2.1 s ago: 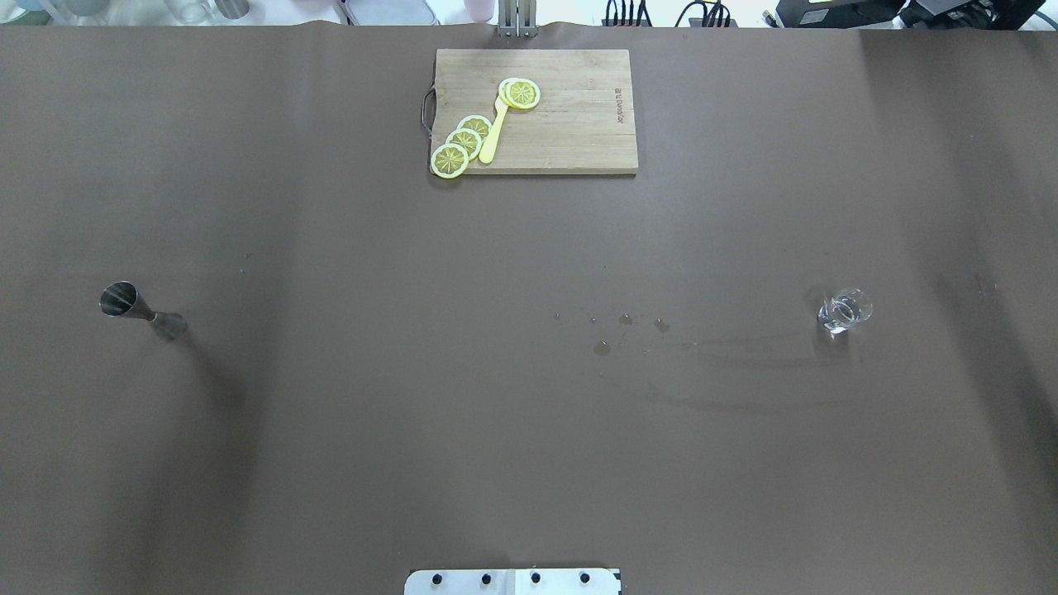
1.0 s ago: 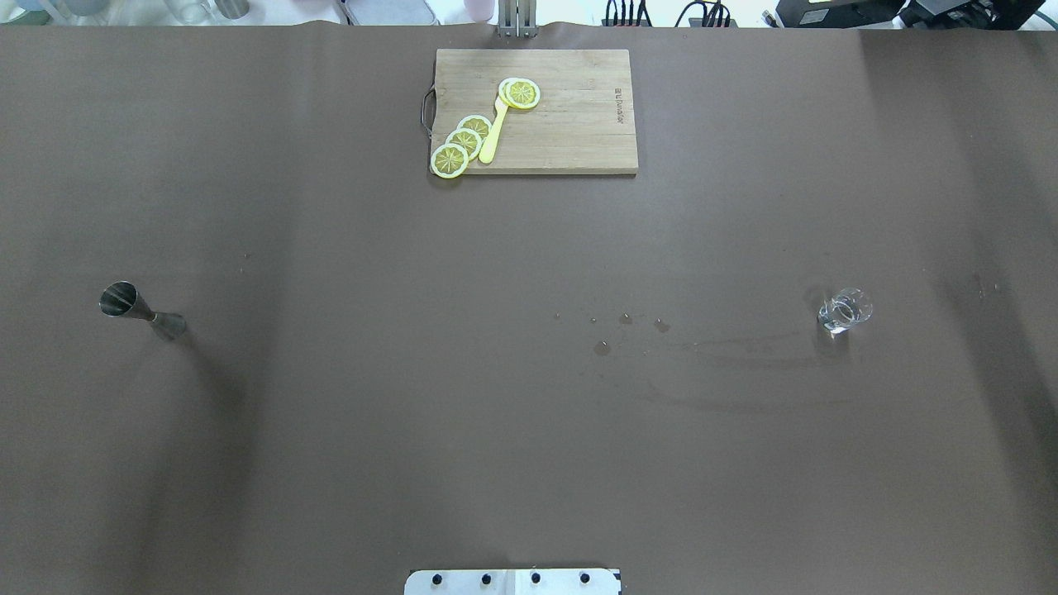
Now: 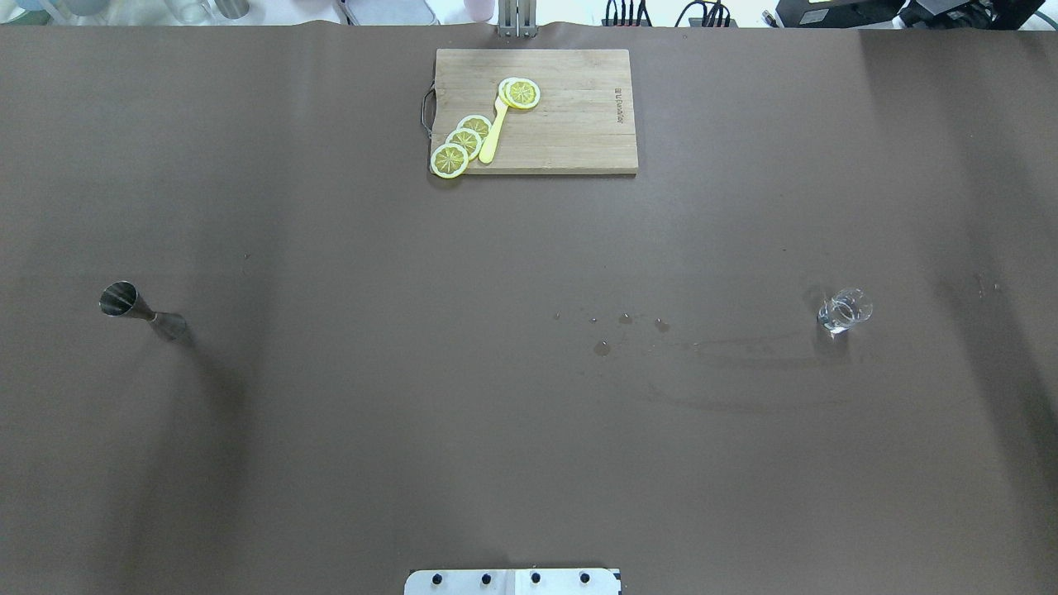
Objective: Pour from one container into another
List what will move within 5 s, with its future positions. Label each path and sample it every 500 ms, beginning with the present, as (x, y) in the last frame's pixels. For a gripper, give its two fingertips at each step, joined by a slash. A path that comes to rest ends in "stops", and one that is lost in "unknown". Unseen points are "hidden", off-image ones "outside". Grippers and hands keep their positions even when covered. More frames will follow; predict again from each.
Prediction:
robot's left gripper: outside outside outside outside outside outside outside outside outside/(38, 208) outside/(64, 206) outside/(71, 202)
robot's right gripper: outside outside outside outside outside outside outside outside (1038, 276)/(1056, 232) (1013, 311)/(1020, 259) (1010, 314)/(1016, 260)

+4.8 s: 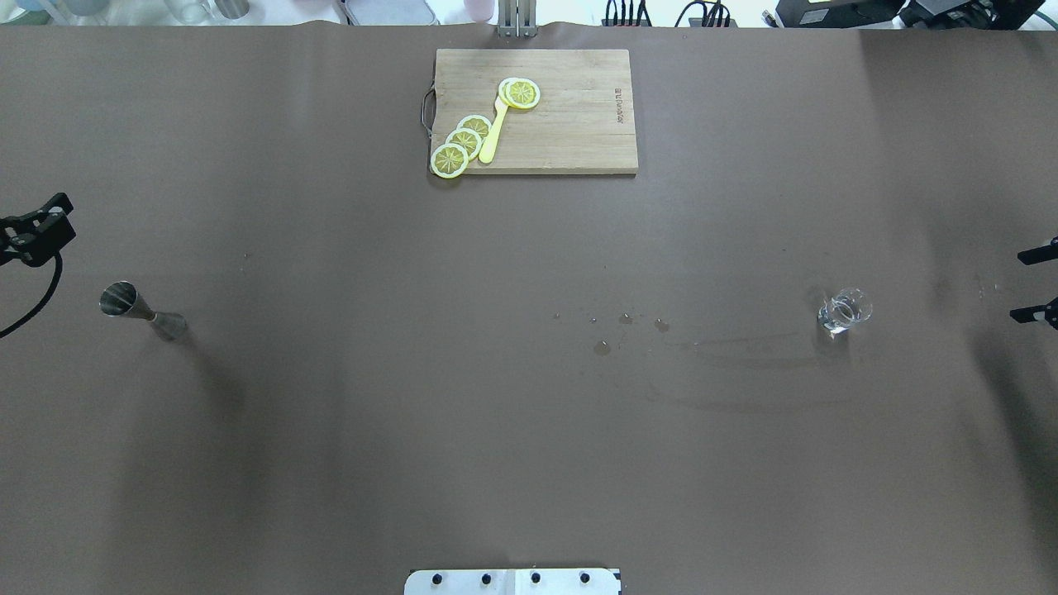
robot's left gripper: outside/(66, 199) (7, 222)/(85, 219) (34, 258)/(108, 253) (67, 281)/(138, 277) (88, 291)/(156, 286) (90, 297)/(157, 291) (103, 303)/(167, 298) (114, 311)/(176, 306) stops
robot's right gripper: (1012, 315)/(1018, 262) (996, 299)/(1004, 246) (968, 295)/(974, 243) (925, 314)/(930, 263) (895, 328)/(902, 278) (880, 335)/(888, 285) (861, 338)/(870, 288) (840, 341)/(849, 296) (828, 333)/(836, 293) stops

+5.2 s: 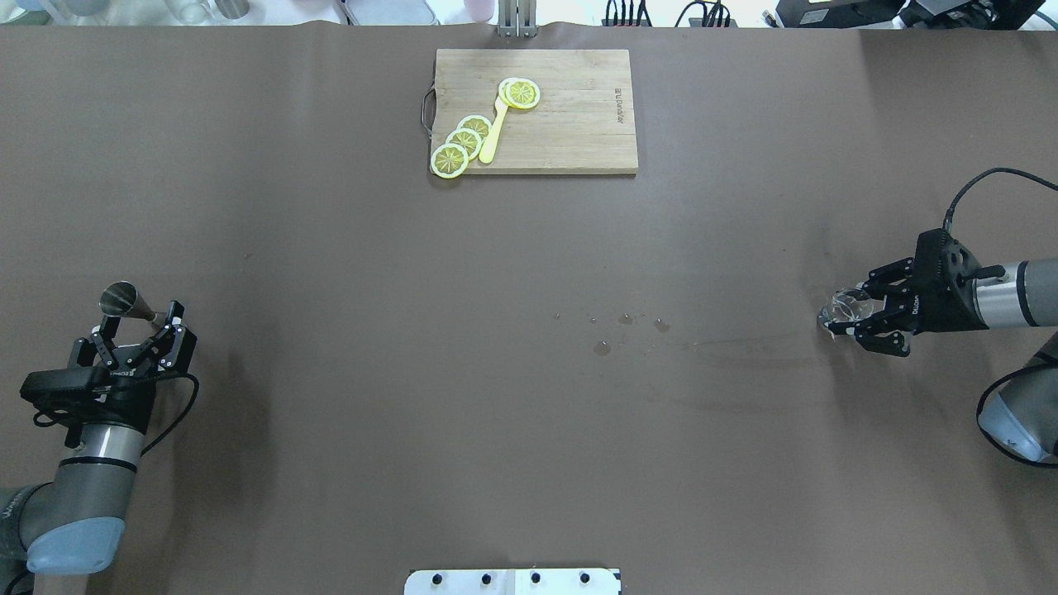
steel jigger: (142, 311) (142, 311) (142, 311) (140, 308) (138, 304) (145, 300) (199, 287) (267, 267) (357, 222) (431, 187) (483, 185)
small clear glass cup: (845, 312) (846, 308) (855, 286) (852, 264) (847, 243) (840, 230) (828, 221) (811, 212) (761, 205) (721, 206) (701, 213)
robot's left gripper: (119, 308)/(178, 302) (125, 303)/(173, 299) (137, 299)/(162, 296) (141, 298)/(159, 296) (144, 296)/(158, 295) (152, 292)/(167, 291) (191, 283)/(206, 283) (271, 263)/(286, 264) (359, 219)/(374, 223) (424, 192)/(436, 201) (469, 184)/(477, 197)
robot's right gripper: (829, 328)/(836, 297) (829, 323)/(834, 296) (837, 306)/(842, 279) (814, 276)/(819, 250) (824, 264)/(829, 239) (820, 254)/(828, 231) (813, 249)/(820, 225) (793, 234)/(801, 208) (744, 238)/(753, 209) (710, 239)/(722, 209) (690, 248)/(703, 217)

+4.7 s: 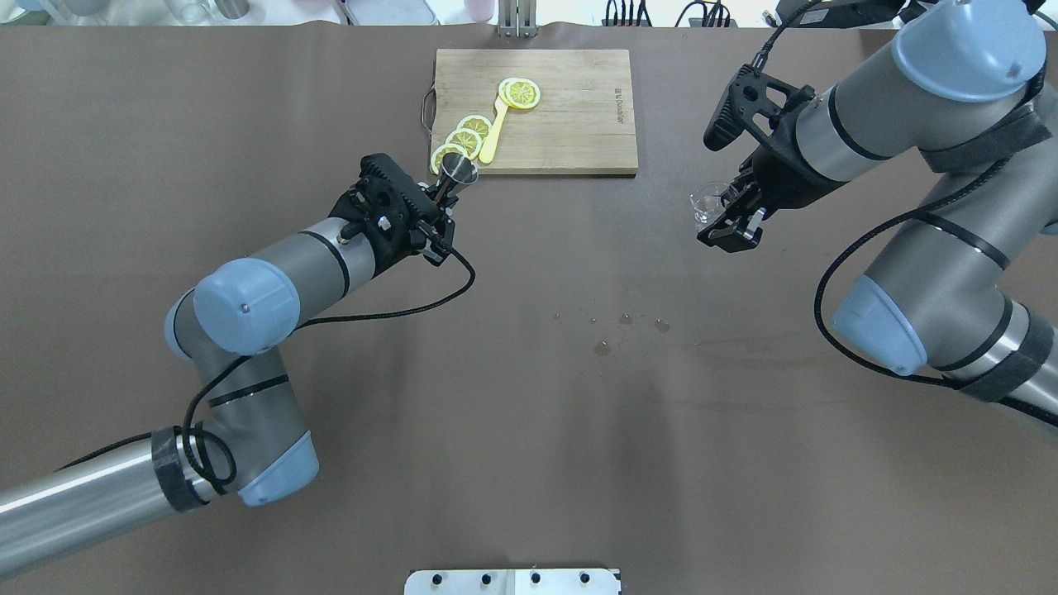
steel jigger: (455, 180) (499, 188) (543, 198) (580, 236) (599, 260) (604, 263) (606, 262) (606, 261) (607, 261) (609, 265) (610, 269)
small clear glass cup: (711, 208) (695, 216) (679, 223) (673, 221) (663, 217) (655, 239) (651, 262) (652, 274) stops
robot's left gripper: (443, 189)/(453, 200) (485, 189)/(491, 201) (538, 203)/(542, 217) (582, 241)/(584, 256) (597, 267)/(599, 281) (602, 268)/(604, 283) (603, 266)/(606, 281) (605, 265)/(608, 280) (605, 265)/(608, 280) (607, 270)/(611, 285) (610, 274)/(613, 289)
robot's right gripper: (703, 241)/(716, 211) (683, 254)/(695, 224) (675, 258)/(687, 228) (671, 257)/(683, 227) (661, 255)/(674, 224) (654, 272)/(666, 241) (650, 291)/(662, 260) (648, 303)/(660, 272) (652, 303)/(664, 271) (650, 296)/(662, 264) (649, 294)/(662, 262)

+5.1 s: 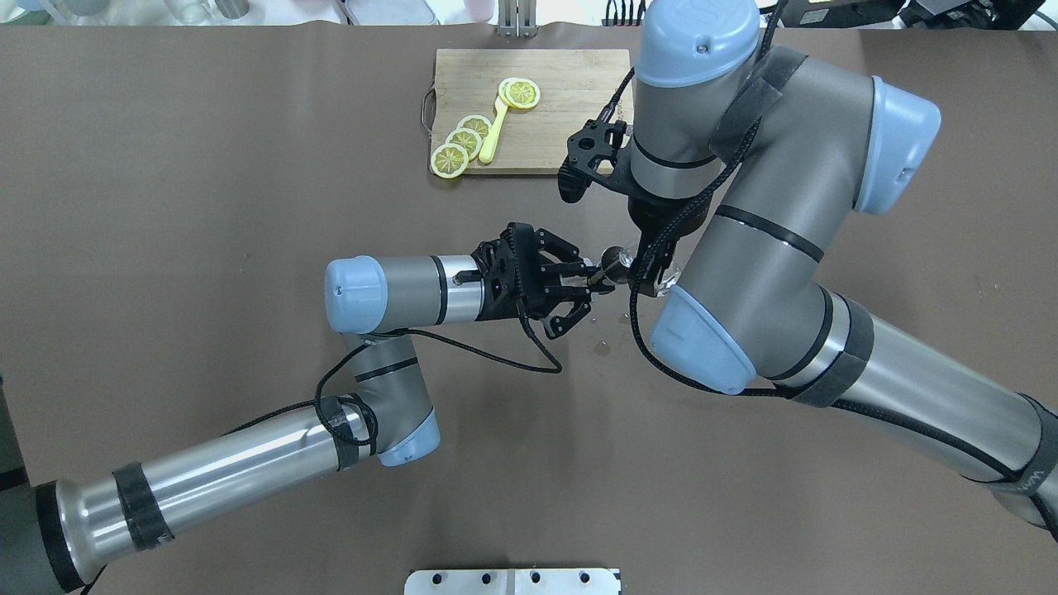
steel jigger: (610, 269) (610, 271) (610, 271) (610, 271) (610, 271) (610, 271) (607, 271) (603, 271) (566, 269) (503, 259) (398, 257)
small clear glass cup: (651, 271) (650, 269) hidden hidden hidden hidden hidden (789, 256) (845, 261) (930, 265) (965, 269)
robot's left gripper: (610, 274)/(613, 289) (611, 276)/(614, 291) (610, 277)/(613, 291) (611, 277)/(613, 291) (611, 277)/(614, 291) (611, 277)/(614, 292) (612, 278)/(614, 293) (611, 277)/(614, 292) (572, 273)/(576, 288) (507, 260)/(513, 275) (411, 255)/(420, 269)
robot's right gripper: (649, 294)/(662, 262) (648, 301)/(661, 270) (650, 304)/(664, 272) (649, 302)/(663, 270) (645, 299)/(659, 267) (658, 298)/(672, 265) (696, 301)/(708, 266) (756, 294)/(766, 257) (837, 295)/(847, 260) (915, 293)/(924, 260) (945, 292)/(954, 262)

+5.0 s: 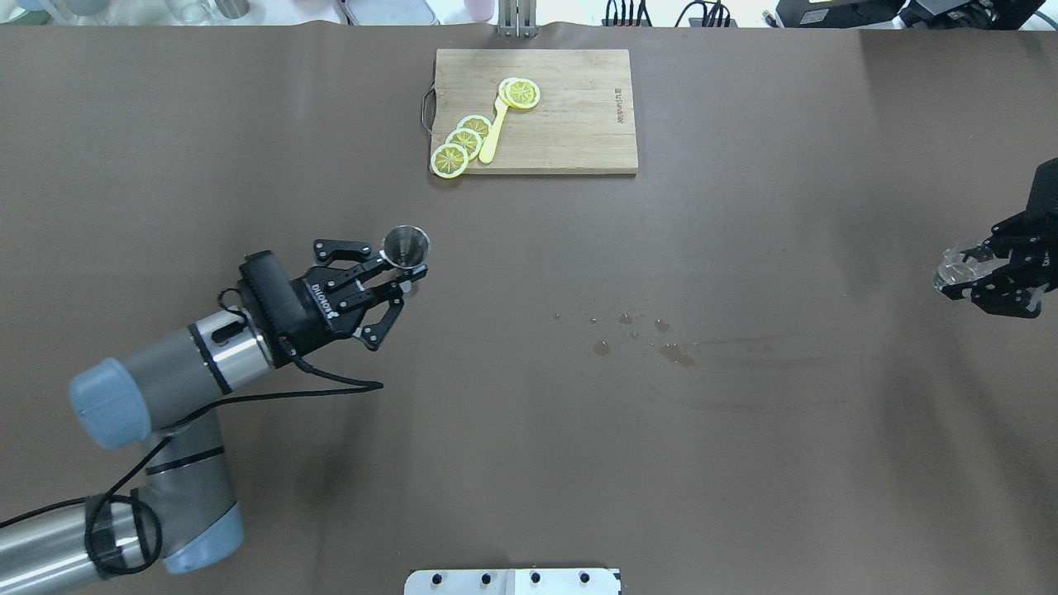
steel jigger: (407, 258) (299, 246) (231, 233) (178, 222) (168, 219) (172, 222) (169, 225) (157, 227) (128, 217) (92, 220) (62, 231)
small clear glass cup: (965, 269) (961, 268) (953, 268) (943, 270) (925, 278) (914, 279) stops
robot's left gripper: (420, 254)/(429, 268) (314, 241)/(326, 253) (232, 202)/(249, 209) (187, 214)/(205, 218) (169, 208)/(188, 211) (179, 214)/(197, 215) (172, 218)/(190, 217) (155, 218)/(172, 215) (124, 209)/(140, 205) (90, 216)/(105, 210) (63, 227)/(77, 221)
robot's right gripper: (944, 292)/(953, 262) (944, 289)/(953, 261) (934, 277)/(944, 249) (922, 287)/(933, 260) (904, 292)/(914, 265) (898, 290)/(908, 263) (901, 303)/(920, 254) (917, 311)/(933, 261) (983, 307)/(1003, 263) (1050, 308)/outside outside

